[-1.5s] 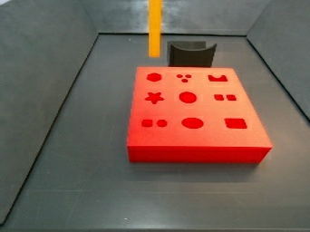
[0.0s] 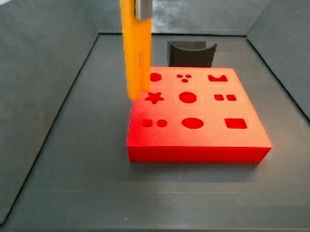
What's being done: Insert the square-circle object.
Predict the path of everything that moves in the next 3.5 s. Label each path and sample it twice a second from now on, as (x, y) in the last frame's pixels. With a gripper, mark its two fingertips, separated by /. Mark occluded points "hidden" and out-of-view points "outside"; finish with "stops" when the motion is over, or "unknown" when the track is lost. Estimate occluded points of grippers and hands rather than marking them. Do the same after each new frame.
orange two-pronged peg: (137, 41) (143, 53) (148, 59) (155, 66) (157, 74) (155, 83) (156, 93) (156, 101)
robot gripper: (144, 20)/(133, 17) (149, 35)/(140, 32) (150, 43)/(146, 39) (155, 51)/(155, 46) (156, 61)/(156, 56) (154, 72)/(155, 67) (155, 83)/(155, 78) (155, 93)/(156, 88)

